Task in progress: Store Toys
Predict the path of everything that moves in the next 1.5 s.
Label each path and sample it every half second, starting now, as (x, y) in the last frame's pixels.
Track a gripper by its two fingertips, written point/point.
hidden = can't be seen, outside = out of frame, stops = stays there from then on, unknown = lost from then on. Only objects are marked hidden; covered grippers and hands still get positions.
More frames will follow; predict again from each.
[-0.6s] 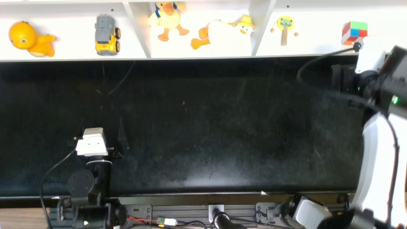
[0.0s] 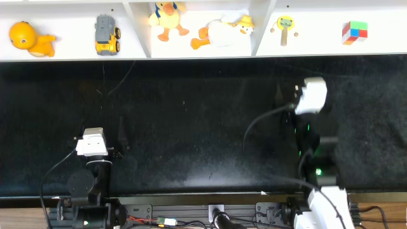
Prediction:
robot's right gripper: (277, 88)/(312, 86) (278, 108)/(312, 107) (280, 114)/(315, 113) (280, 114)/(315, 113)

